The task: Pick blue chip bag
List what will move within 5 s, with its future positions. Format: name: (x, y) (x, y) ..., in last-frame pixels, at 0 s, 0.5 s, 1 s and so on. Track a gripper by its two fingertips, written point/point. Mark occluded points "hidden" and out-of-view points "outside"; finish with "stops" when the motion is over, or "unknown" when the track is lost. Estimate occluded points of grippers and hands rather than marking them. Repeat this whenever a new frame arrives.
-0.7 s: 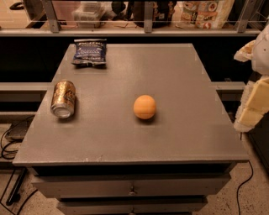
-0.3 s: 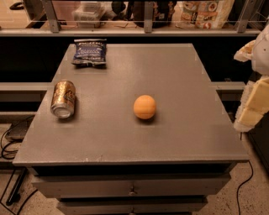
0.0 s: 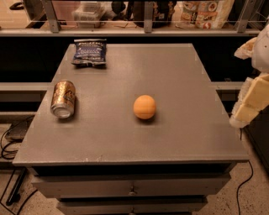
robot gripper with cream fingers: (235, 123)/(236, 54) (203, 107)/(212, 48) (170, 92)/(185, 41) (154, 85)/(170, 38) (144, 81)/(163, 39) (130, 75)/(150, 39) (117, 73)/(138, 41) (106, 72)/(126, 43) (94, 71)/(115, 45) (87, 70)/(107, 45) (85, 66)/(98, 48)

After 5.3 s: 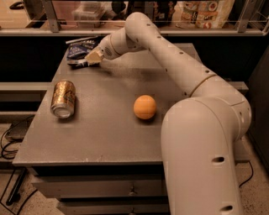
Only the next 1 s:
blue chip bag: (84, 52) (83, 44) (80, 29)
robot gripper with cream fingers: (85, 62)/(92, 50) (87, 47)/(89, 42) (83, 26)/(85, 23)

